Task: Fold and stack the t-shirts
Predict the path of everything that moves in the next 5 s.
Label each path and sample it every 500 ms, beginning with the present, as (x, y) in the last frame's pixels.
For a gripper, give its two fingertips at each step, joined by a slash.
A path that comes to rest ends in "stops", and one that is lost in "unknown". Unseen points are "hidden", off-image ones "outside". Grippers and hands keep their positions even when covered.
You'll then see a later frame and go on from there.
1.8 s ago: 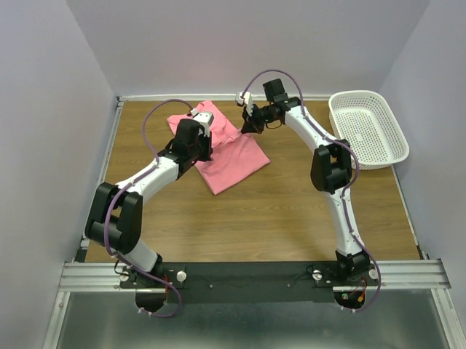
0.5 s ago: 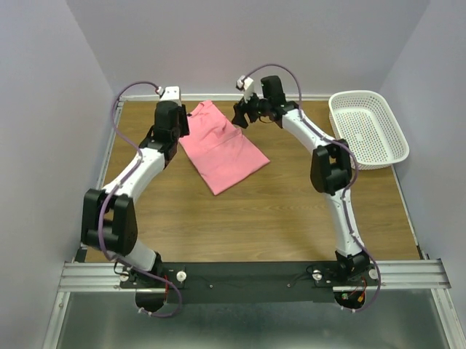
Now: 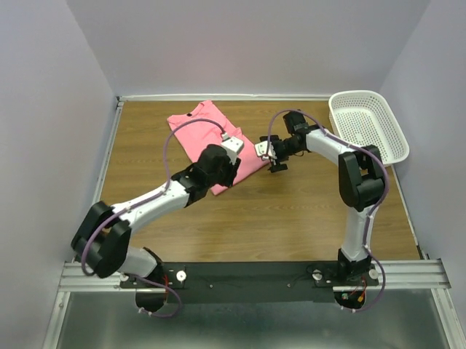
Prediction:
pink t-shirt: (218, 146) (218, 146) (218, 146) (217, 146) (217, 146) (226, 154) (240, 167) (246, 175) (243, 161) (240, 152) (238, 151)
robot's left gripper: (227, 169)/(237, 174) (222, 188)/(231, 193) (223, 189)/(232, 194) (218, 185)/(228, 189) (223, 186)/(223, 186) (226, 189)/(226, 189) (251, 215)/(251, 215) (259, 218)/(259, 218) (237, 164)/(237, 164) (215, 147)/(215, 147) (213, 142)/(213, 142)
robot's right gripper: (267, 170)/(260, 150) (267, 169)/(260, 151) (267, 171)/(260, 153) (265, 171)/(259, 154) (263, 170)/(258, 156) (259, 165)/(259, 165) (285, 201)/(285, 201) (288, 182)/(288, 182) (269, 140)/(269, 140) (249, 123)/(249, 123) (247, 121)/(247, 121)

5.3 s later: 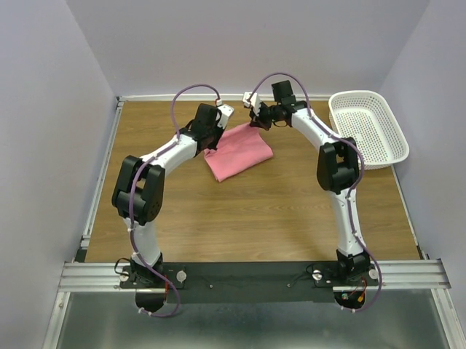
pink t-shirt: (237, 151) (238, 148) (238, 145) (237, 142) (237, 142) (237, 142) (237, 142) (213, 140) (183, 139) (152, 136) (149, 137)
robot's left gripper: (213, 141)/(213, 141) (213, 135)/(213, 135) (215, 134)/(215, 134) (196, 109)/(210, 114) (169, 109)/(187, 110) (185, 136)/(205, 137) (203, 153)/(219, 148) (219, 155)/(220, 155) (177, 149)/(177, 149) (127, 148)/(129, 147) (97, 126)/(111, 119)
robot's right gripper: (250, 124)/(250, 124) (252, 120)/(252, 120) (254, 120)/(254, 120) (252, 109)/(262, 100) (260, 125)/(273, 120) (260, 140)/(271, 135) (274, 148)/(285, 136) (279, 150)/(290, 139) (283, 150)/(293, 139) (283, 151)/(292, 140) (285, 150)/(297, 138)

